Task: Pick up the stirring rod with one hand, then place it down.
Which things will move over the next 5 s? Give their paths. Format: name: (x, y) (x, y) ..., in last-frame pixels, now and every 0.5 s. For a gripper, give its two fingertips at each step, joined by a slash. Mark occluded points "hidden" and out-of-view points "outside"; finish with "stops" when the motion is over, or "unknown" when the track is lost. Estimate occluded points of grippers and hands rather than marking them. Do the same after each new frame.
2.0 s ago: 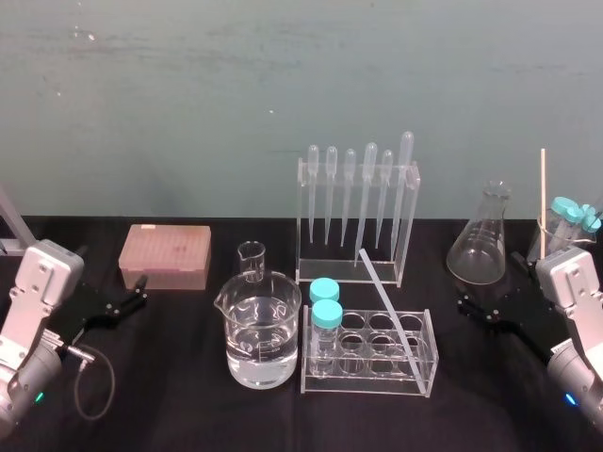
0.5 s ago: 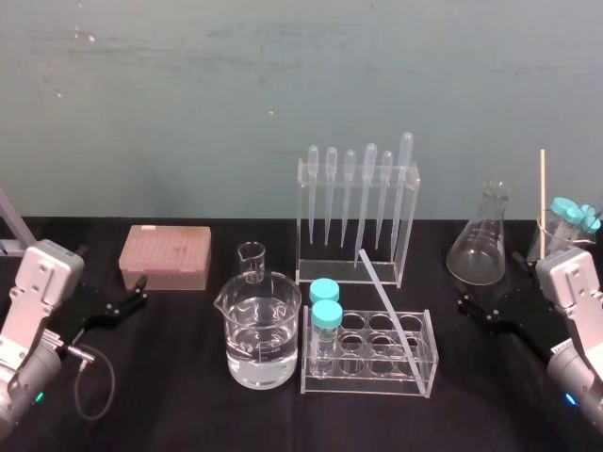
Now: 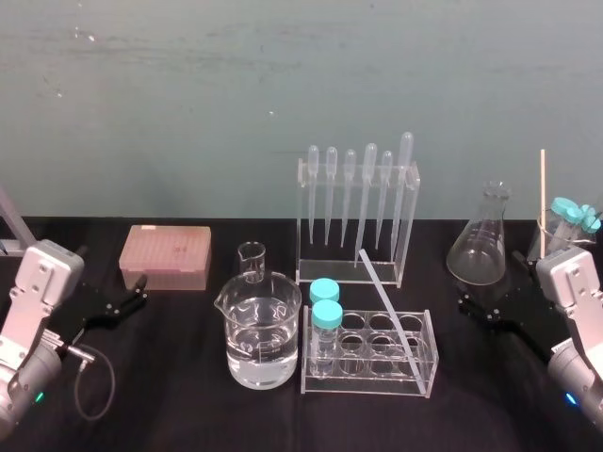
translucent white stirring rod: (393, 321) (393, 321) (393, 321) (393, 321) (393, 321) (393, 321) (395, 320) (399, 306) (415, 234) (423, 205) (424, 212)
robot's right gripper: (458, 281)/(510, 255) (454, 234)/(515, 202) (364, 269)/(408, 229) (344, 289)/(378, 266) (345, 289)/(379, 267) (351, 284)/(371, 270) (362, 280)/(367, 276) (366, 274)/(370, 271) (400, 170)/(404, 168) (415, 178)/(419, 175) (415, 174)/(418, 171)

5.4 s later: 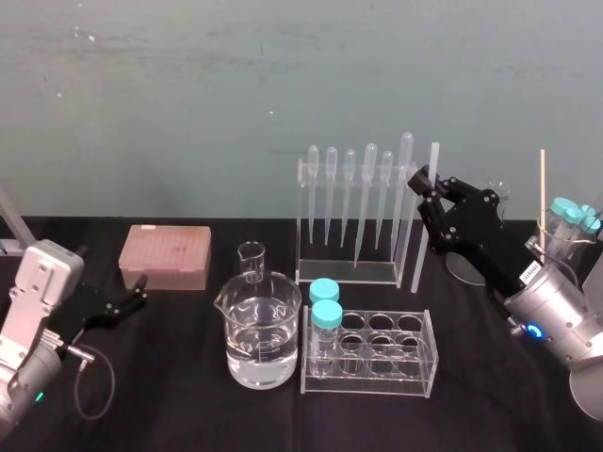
translucent white stirring rod: (425, 218) (425, 217) (425, 217) (425, 217) (425, 217) (424, 222) (422, 230) (419, 241) (411, 267) (403, 290) (397, 306)
robot's right gripper: (414, 173)/(418, 170) (414, 172)/(418, 169) (415, 172)/(418, 169) (414, 172)/(418, 169) (415, 172)/(418, 169) (415, 172)/(418, 169) (412, 174)/(416, 171) (402, 202)/(405, 199) (393, 228)/(397, 224) (379, 250)/(382, 247) (371, 267)/(374, 263)

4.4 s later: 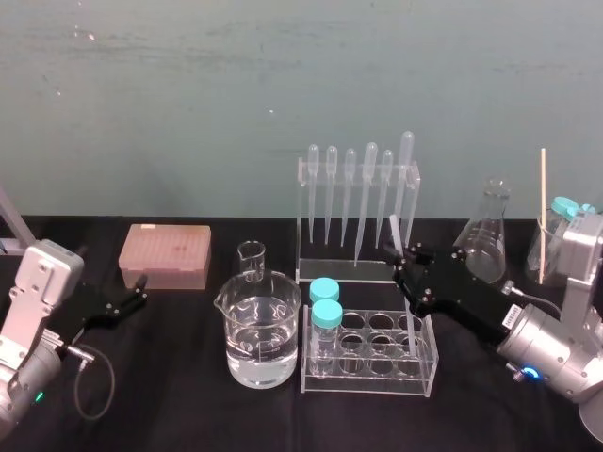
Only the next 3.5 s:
translucent white stirring rod: (404, 287) (398, 303) (397, 307) (394, 319) stops
robot's right gripper: (381, 247)/(384, 243) (372, 265)/(375, 261) (371, 268)/(374, 264) (365, 270)/(375, 258) (356, 277)/(381, 248) (355, 273)/(389, 236) (432, 205)/(482, 183) (446, 260)/(494, 244)

